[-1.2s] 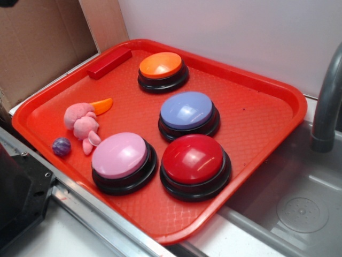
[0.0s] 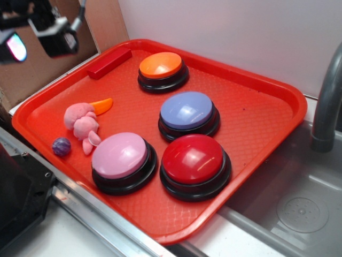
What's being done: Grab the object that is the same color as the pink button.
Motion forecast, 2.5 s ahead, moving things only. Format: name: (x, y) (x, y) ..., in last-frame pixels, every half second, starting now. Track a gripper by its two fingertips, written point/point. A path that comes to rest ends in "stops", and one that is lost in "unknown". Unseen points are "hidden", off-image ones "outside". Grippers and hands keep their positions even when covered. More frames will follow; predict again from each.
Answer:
pink plush bunny: (82, 125) (82, 125) (82, 125) (82, 120) (77, 90) (71, 60)
black robot gripper: (19, 59)/(53, 54) (45, 98)/(81, 89) (62, 121)/(96, 115) (64, 120)/(94, 114) (62, 88)/(90, 86) (59, 57)/(86, 59)

